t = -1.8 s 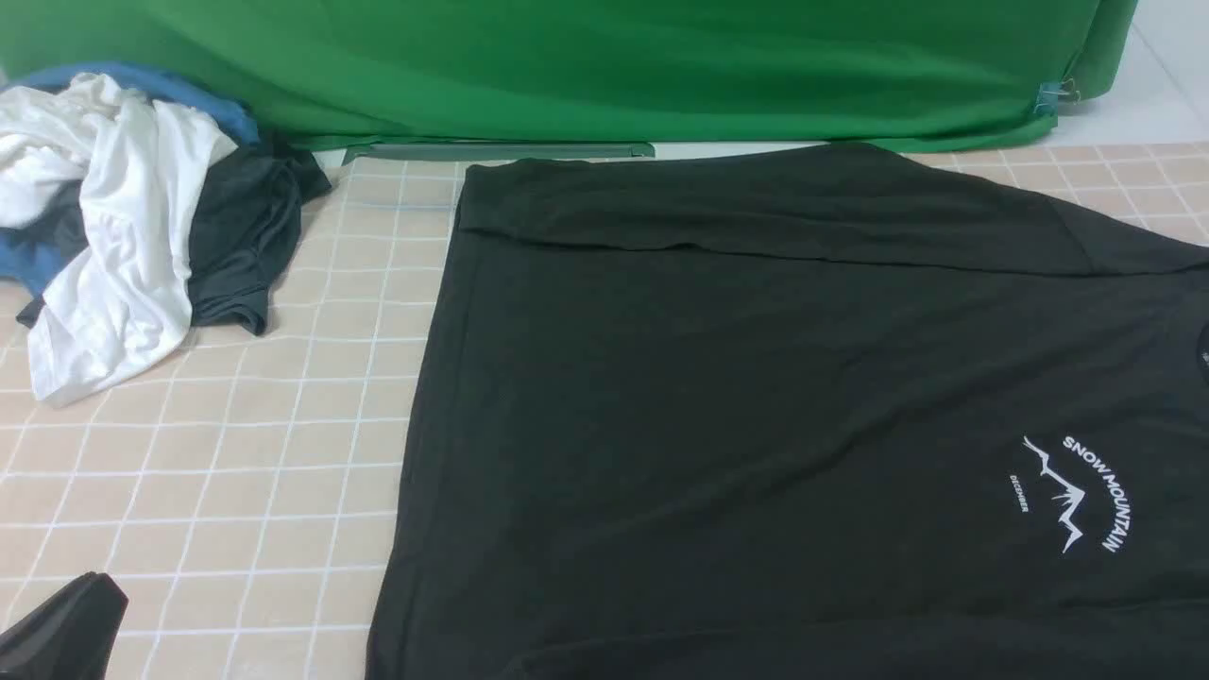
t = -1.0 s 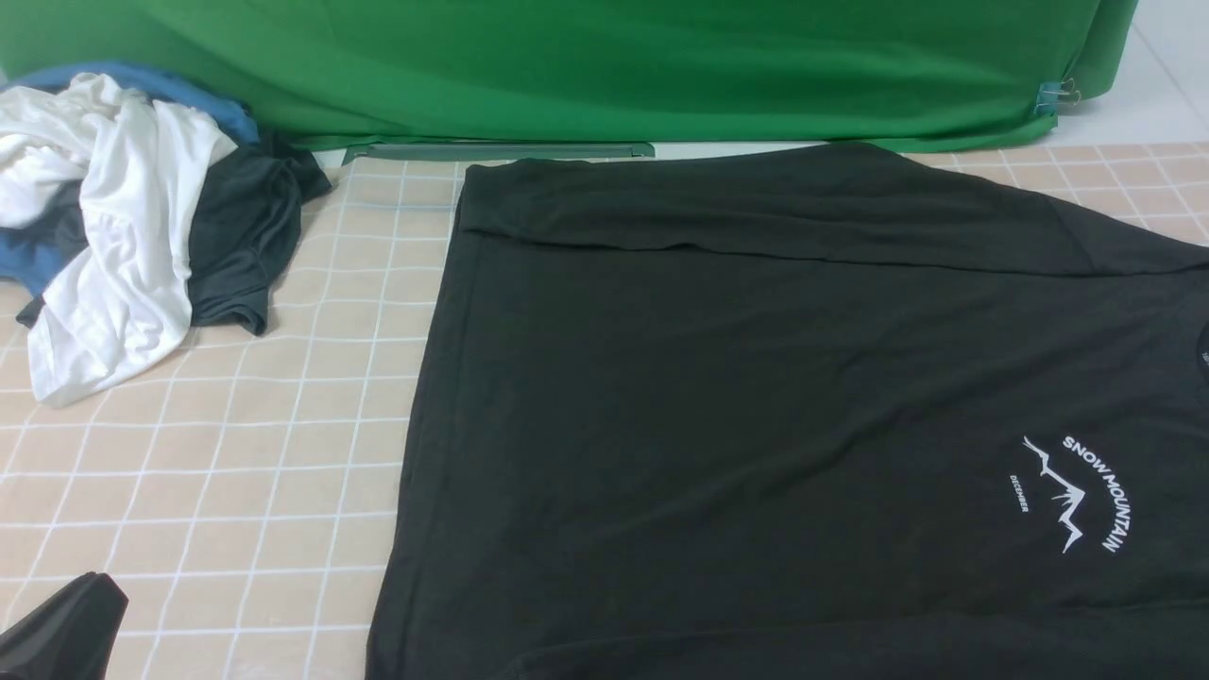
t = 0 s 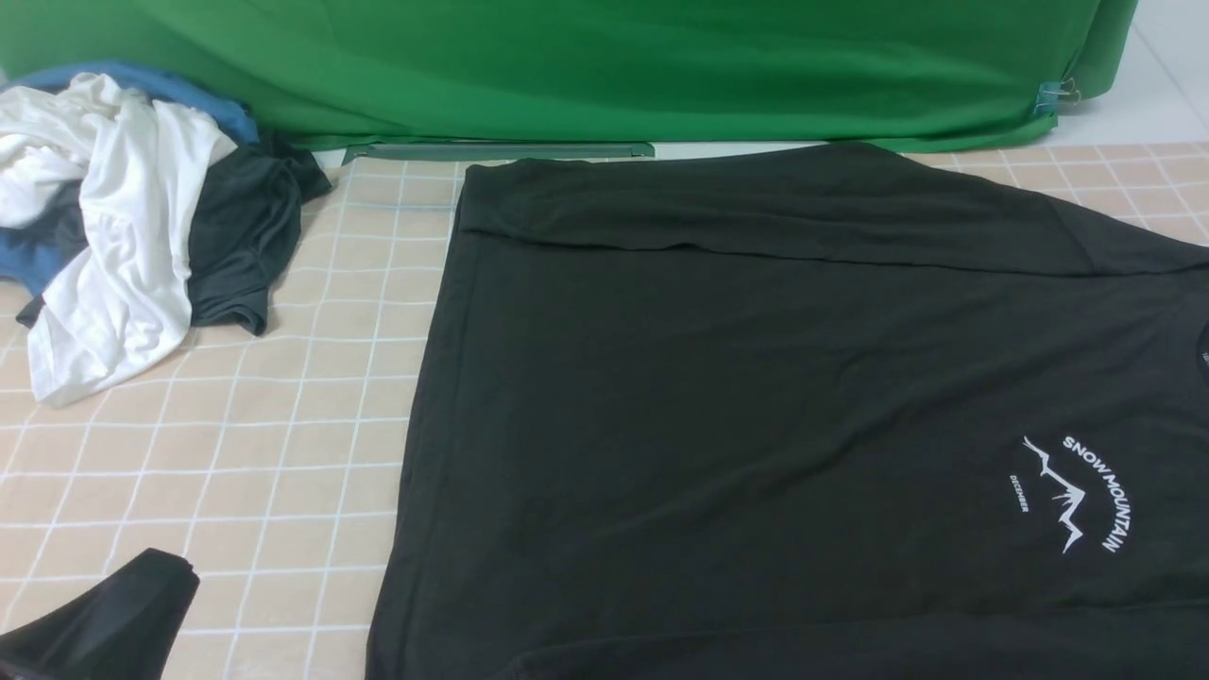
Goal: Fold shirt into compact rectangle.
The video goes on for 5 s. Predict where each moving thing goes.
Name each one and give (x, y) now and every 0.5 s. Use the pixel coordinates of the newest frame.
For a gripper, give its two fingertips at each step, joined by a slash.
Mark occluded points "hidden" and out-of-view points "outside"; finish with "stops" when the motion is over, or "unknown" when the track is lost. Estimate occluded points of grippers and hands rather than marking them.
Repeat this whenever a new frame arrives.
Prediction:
black long-sleeve shirt: (805, 431) (805, 431) (805, 431) (805, 431) (805, 431) (805, 431) (803, 428) (791, 414) (782, 405) stops
robot's left gripper: (173, 574)/(172, 572) (85, 526)/(85, 524) (206, 537)/(209, 535) outside outside outside (504, 535)/(508, 535) (498, 324)/(502, 324) (463, 374)/(472, 373) (404, 211)/(482, 179) (500, 210)/(558, 187)

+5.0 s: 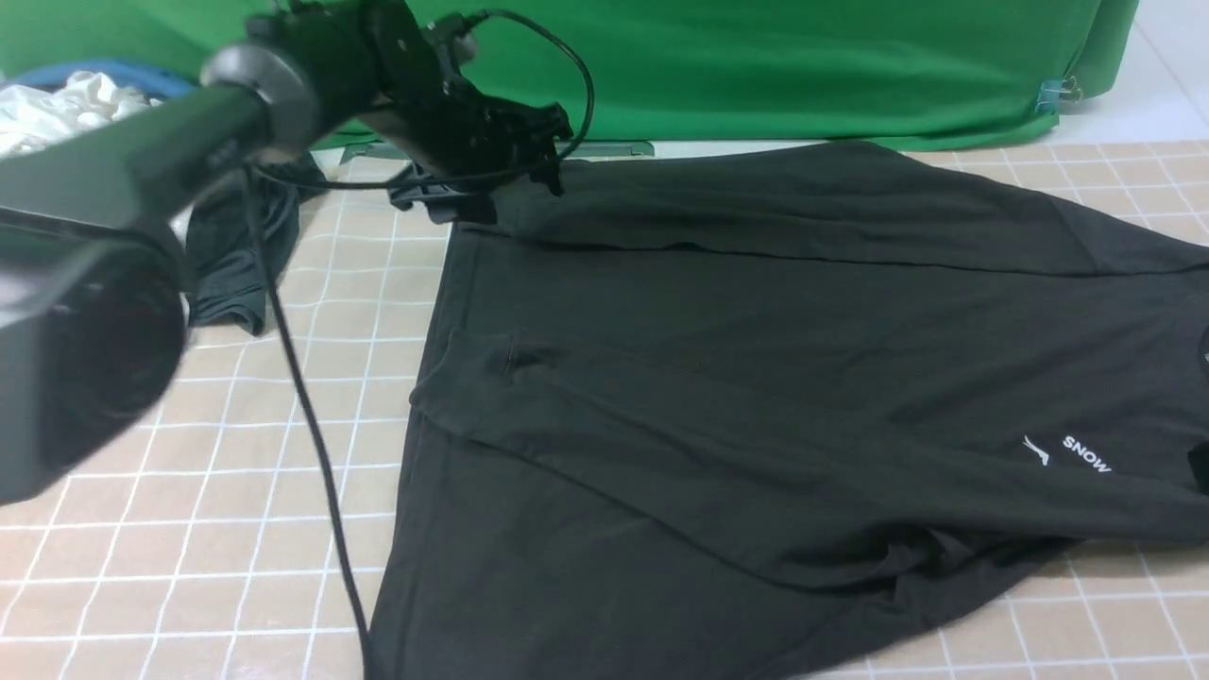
robot's left gripper: (500, 210)/(558, 187) (505, 213)/(555, 197) (499, 240)/(550, 221) (526, 243)/(570, 215) (549, 202)/(573, 182) (553, 169)/(554, 168) (518, 238)/(532, 230) (551, 225)/(589, 187) (558, 196)/(580, 168) (564, 197)/(564, 197) (537, 162)/(537, 162)
robot's right gripper: outside (1201, 434)/outside (1200, 424)/outside (1199, 416)/outside (1199, 415)/outside (1198, 413)/outside (1196, 408)/outside (1196, 408)/outside (1196, 407)/outside (1196, 407)/outside (1194, 386)/outside

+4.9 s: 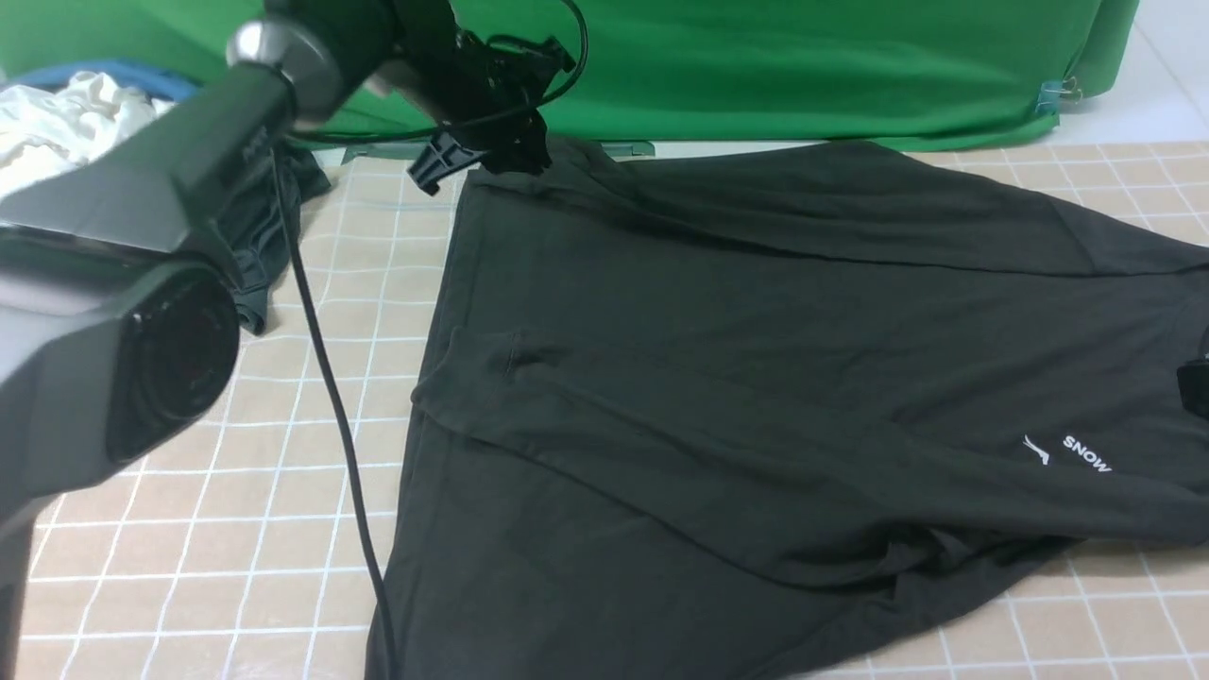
robot's left gripper: (539, 161)/(539, 161) (495, 197)/(515, 181) (529, 188)/(564, 145) (544, 169)/(565, 135) (563, 161)/(564, 159) (528, 69)/(531, 67) (509, 112)/(513, 110) (484, 432)/(488, 431) (414, 401)/(475, 392) (453, 341)/(519, 333) (474, 531)/(476, 531)
robot's right gripper: (1195, 387)/outside (1194, 385)/outside (1195, 393)/outside (1195, 395)/outside (1195, 396)/outside (1195, 396)/outside (1198, 419)/outside stops

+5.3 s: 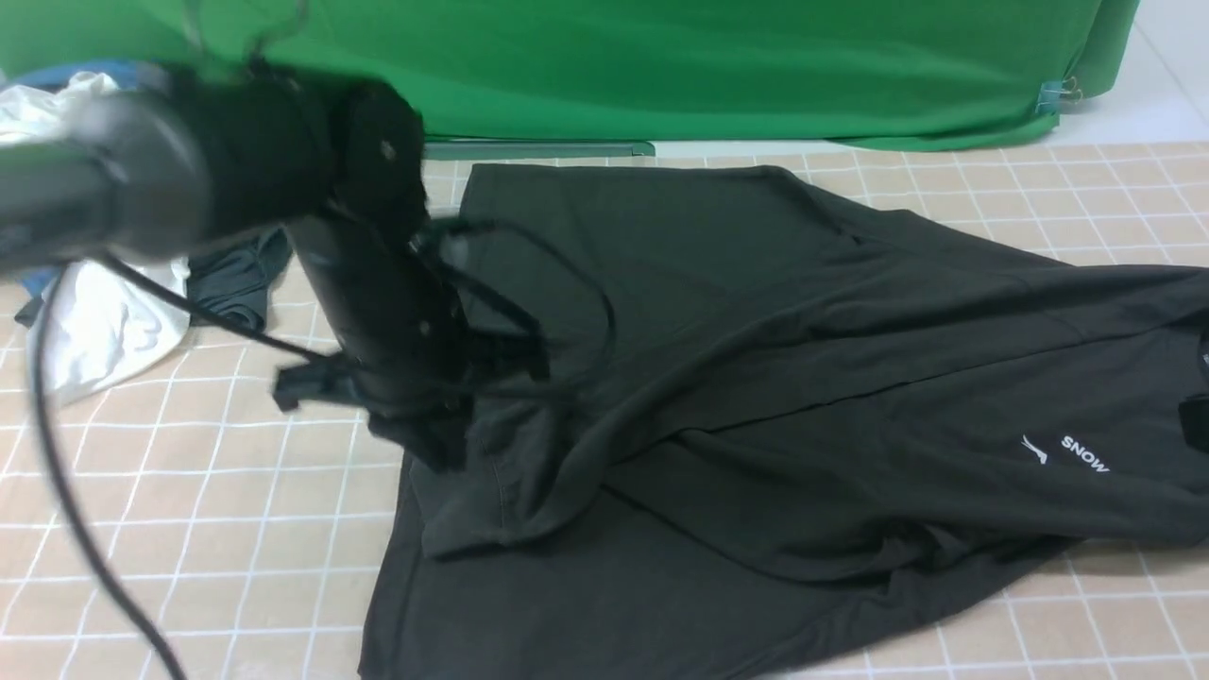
black long-sleeve shirt: (765, 419) (765, 419) (765, 419) (764, 420) (756, 427) (756, 427) (758, 426) (759, 425) (760, 425) (754, 431) (745, 438)
robot's left gripper: (446, 459)/(449, 458) outside (383, 650)/(462, 632) (429, 611)/(432, 610) (319, 552)/(322, 551) outside (329, 677)/(420, 644) (402, 633)/(459, 603) (421, 628)/(467, 601) (417, 618)/(420, 617) (380, 609)/(383, 608)
robot's right gripper: (1198, 423)/outside (1198, 430)/outside (1199, 431)/outside outside outside (1172, 638)/outside (1162, 629)/outside (1157, 628)/outside (1157, 628)/outside (1158, 630)/outside outside

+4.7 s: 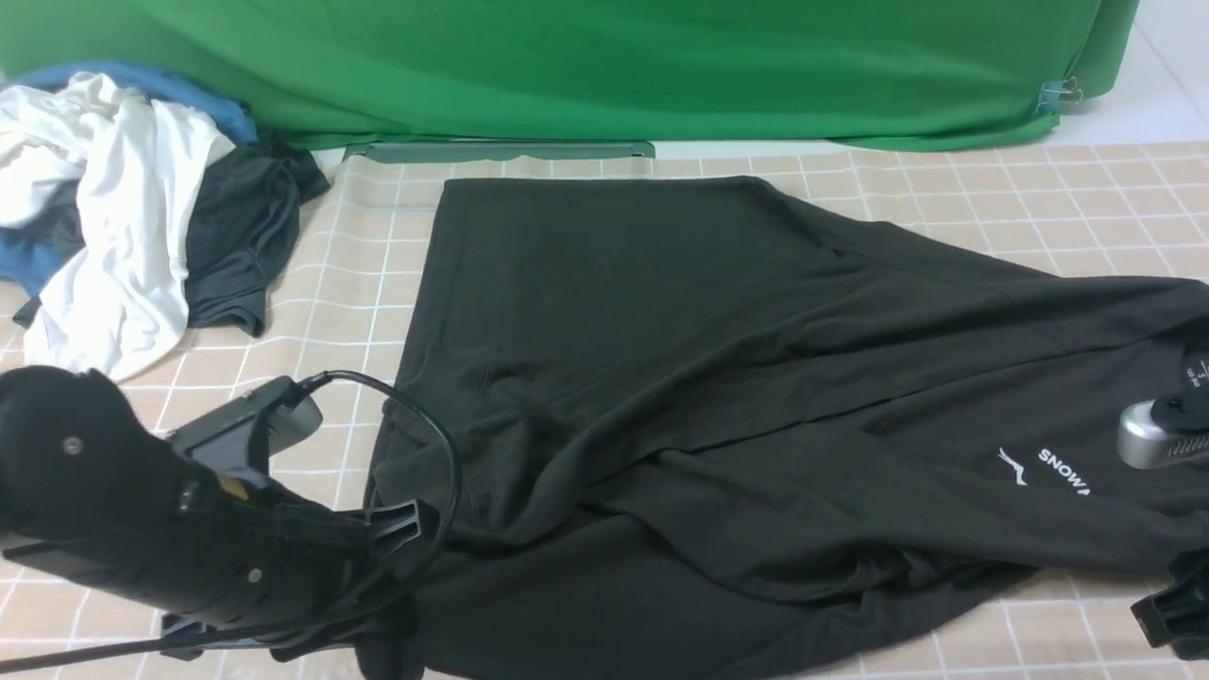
black long-sleeve shirt: (748, 436) (743, 439) (741, 440) (748, 455) (757, 483) (752, 495) (771, 419) (778, 387) (778, 379) stops
robot's left gripper: (398, 620)/(402, 618) (378, 584)/(382, 583) (373, 587)/(376, 586) (362, 578)/(365, 577) (306, 618)/(310, 617) (308, 640)/(313, 640) (398, 355)/(402, 354) (419, 284)/(422, 283) (425, 290)/(430, 288) (415, 285)/(434, 278) (400, 231)/(402, 230)
robot's right gripper: (1182, 634)/outside outside (1151, 554)/outside (1180, 576)/(1189, 578) outside outside outside (1179, 334)/(1188, 334) (1152, 285)/outside (956, 392)/(972, 386) (862, 384)/(906, 357)

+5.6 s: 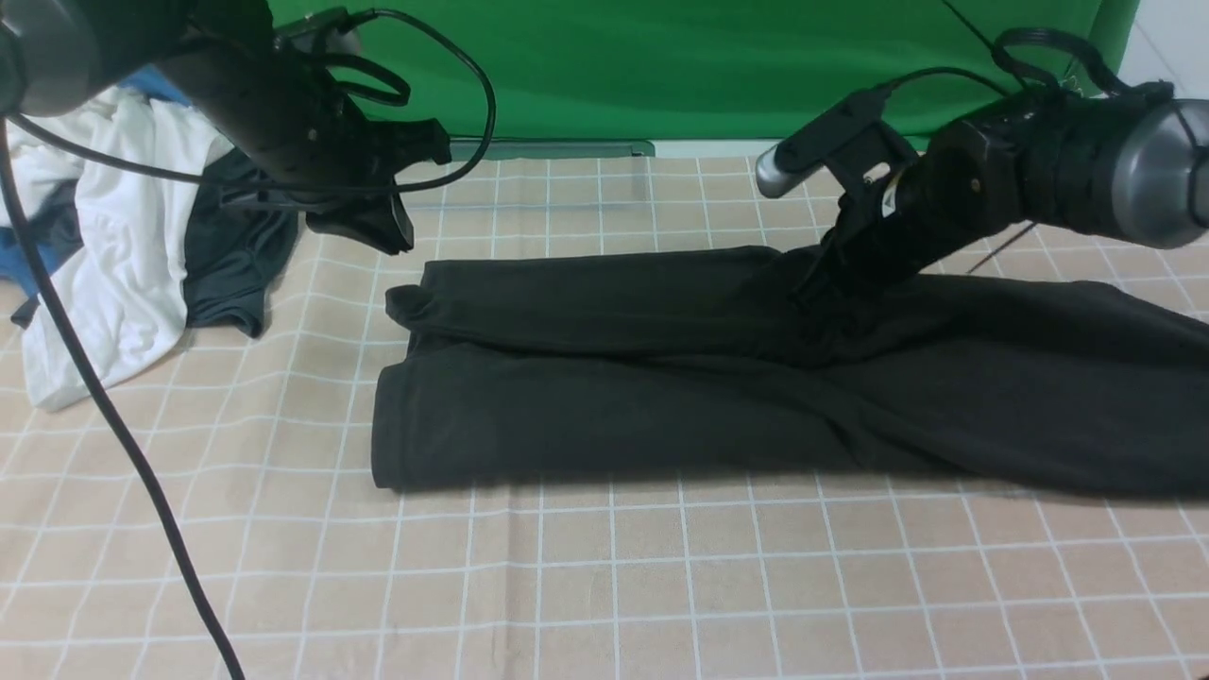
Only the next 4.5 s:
robot's left gripper: (401, 239)/(403, 238) (379, 283)/(381, 282) (416, 370)/(439, 365) (446, 232)/(469, 226) (423, 157)/(449, 153) (422, 169)/(447, 165) (422, 169)/(448, 165) (422, 169)/(448, 165) (393, 197)/(420, 193) (331, 340)/(371, 330)
robot's right gripper: (831, 280)/(836, 277) (826, 220)/(872, 193) (941, 191)/(944, 189) (944, 245)/(948, 244) (878, 321)/(900, 307) (803, 365)/(833, 331) (801, 368)/(813, 355) (820, 278)/(823, 275) (792, 230)/(828, 202) (1002, 70)/(1005, 68)

